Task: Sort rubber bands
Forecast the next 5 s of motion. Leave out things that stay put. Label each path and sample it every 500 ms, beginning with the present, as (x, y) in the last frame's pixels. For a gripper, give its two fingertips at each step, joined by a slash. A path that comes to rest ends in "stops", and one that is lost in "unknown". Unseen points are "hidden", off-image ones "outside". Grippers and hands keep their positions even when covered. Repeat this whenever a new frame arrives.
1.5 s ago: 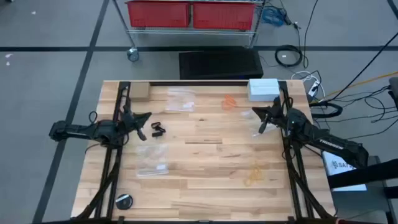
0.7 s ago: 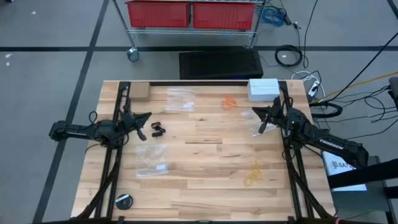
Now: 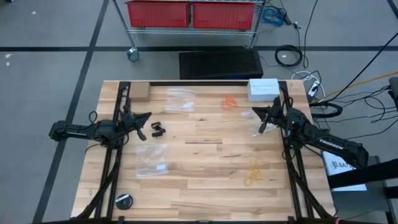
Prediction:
clear plastic zip bag: (260, 121) (260, 121) (260, 121) (260, 121) (260, 121) (258, 122) (250, 122) (243, 123) (235, 125) (232, 126) (231, 127)
robot's right gripper: (252, 108)/(252, 108) (257, 99)/(257, 99) (249, 113)/(249, 113) (250, 116)/(250, 116) (252, 122)/(252, 122) (253, 134)/(253, 134) (237, 138)/(237, 138) (222, 134)/(222, 134) (238, 136)/(238, 136) (223, 138)/(223, 137) (222, 142)/(224, 136)

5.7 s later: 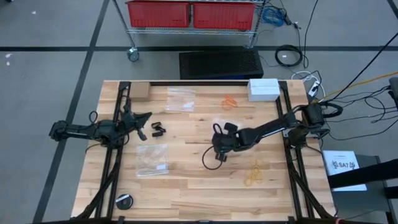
clear plastic zip bag: (226, 131) (218, 134) (209, 137) (201, 138) (192, 139) (186, 139) stops
robot's left gripper: (152, 114)/(152, 114) (152, 114)/(152, 114) (154, 118)/(154, 118) (157, 126)/(157, 126) (162, 132)/(162, 138) (173, 134)/(173, 140) (183, 136)/(182, 142) (183, 137)/(183, 143) (183, 141)/(183, 141) (183, 139)/(183, 139) (183, 137)/(183, 137)
robot's right gripper: (217, 141)/(217, 141) (204, 148)/(204, 148) (203, 143)/(203, 143) (203, 145)/(203, 145) (195, 143)/(195, 143) (190, 140)/(190, 140) (191, 139)/(191, 139) (193, 140)/(193, 140) (193, 140)/(193, 140) (188, 140)/(188, 135) (185, 139)/(186, 133)

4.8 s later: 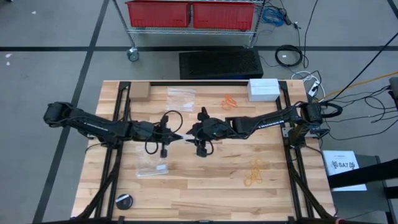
robot's right gripper: (186, 140)/(187, 134) (184, 138)/(184, 134) (187, 137)/(187, 137) (198, 143)/(198, 142) (206, 145)/(206, 145) (208, 144)/(209, 139) (200, 137)/(200, 136) (196, 134)/(196, 134) (194, 135)/(194, 135) (192, 137)/(192, 137) (191, 134)/(191, 134)

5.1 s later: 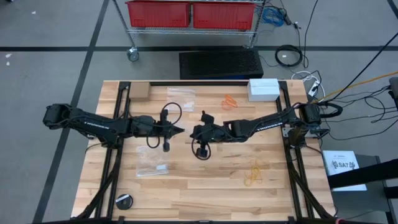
clear plastic zip bag: (186, 133) (185, 133) (185, 133) (185, 133) (186, 133) (186, 134) (187, 136) (188, 138) stops

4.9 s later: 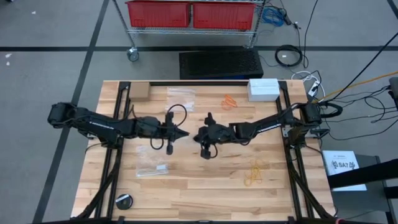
clear plastic zip bag: (188, 140) (187, 138) (186, 139) (188, 134) (183, 123) (174, 109) (171, 106) (171, 108) (173, 112) (177, 118) (180, 122)
black rubber band: hidden hidden hidden hidden hidden (160, 129) (160, 129) (164, 130) (175, 131) (182, 124) (184, 117)
robot's left gripper: (189, 134)/(189, 134) (190, 134)/(190, 134) (188, 134)/(188, 134) (183, 129)/(183, 129) (177, 116)/(177, 116) (162, 103)/(162, 103) (159, 103)/(159, 103) (159, 103)/(159, 103) (160, 106)/(160, 106) (166, 113)/(166, 113) (169, 116)/(169, 116)
robot's right gripper: (193, 139)/(193, 139) (187, 138)/(187, 134) (190, 139)/(190, 137) (199, 132)/(200, 127) (189, 146)/(189, 139) (170, 140)/(171, 134) (163, 134)/(165, 128) (165, 131)/(165, 131) (181, 136)/(181, 136) (191, 121)/(191, 121) (192, 117)/(192, 117)

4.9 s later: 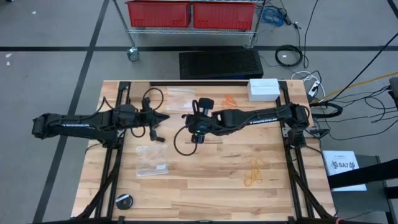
black rubber band: (184, 116) (183, 118) (182, 120) (181, 121) (182, 121) (181, 123) (178, 125) (177, 126) (181, 129) (184, 129) (186, 127)
robot's right gripper: (192, 117)/(192, 117) (191, 120)/(191, 120) (191, 123)/(191, 123) (189, 121)/(189, 121) (188, 123)/(188, 123) (188, 122)/(188, 122) (183, 125)/(183, 125) (180, 127)/(181, 123) (191, 125)/(191, 120) (210, 130)/(211, 125) (205, 130)/(206, 125)

